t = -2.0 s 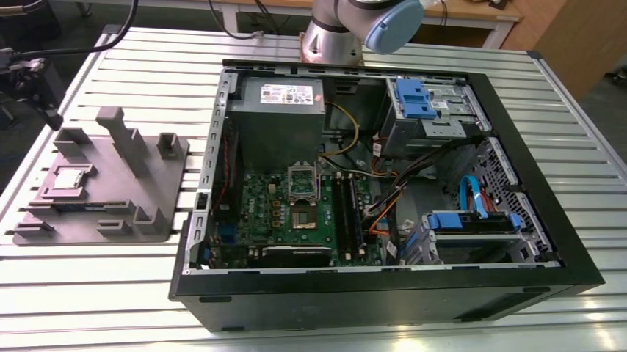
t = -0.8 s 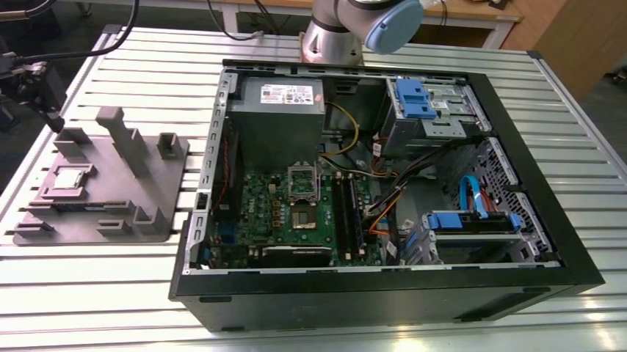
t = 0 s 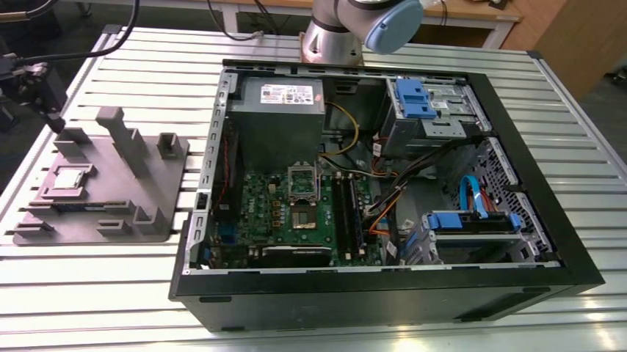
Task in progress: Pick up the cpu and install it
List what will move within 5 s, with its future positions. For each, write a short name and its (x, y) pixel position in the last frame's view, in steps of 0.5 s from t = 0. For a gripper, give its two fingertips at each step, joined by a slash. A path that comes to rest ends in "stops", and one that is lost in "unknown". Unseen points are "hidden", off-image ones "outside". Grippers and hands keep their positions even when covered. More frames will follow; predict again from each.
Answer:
black two-finger gripper: (9, 131)/(60, 131) (12, 135)/(63, 134) (15, 138)/(65, 138) (17, 142)/(67, 142) (19, 146)/(68, 147) (21, 150)/(69, 151) (24, 154)/(71, 154) (26, 158)/(73, 157) (29, 161)/(75, 160) (31, 163)/(76, 162) (33, 165)/(78, 164)

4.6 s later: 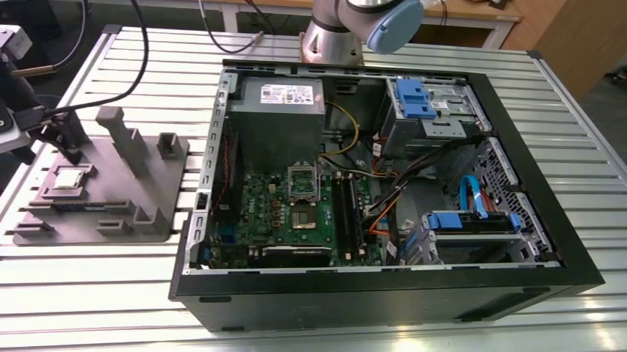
black two-finger gripper: (31, 163)/(76, 162) (33, 166)/(78, 165) (35, 168)/(80, 167) (37, 170)/(82, 169) (39, 172)/(83, 171) (41, 175)/(85, 173) (42, 176)/(86, 174) (42, 176)/(86, 175) stops

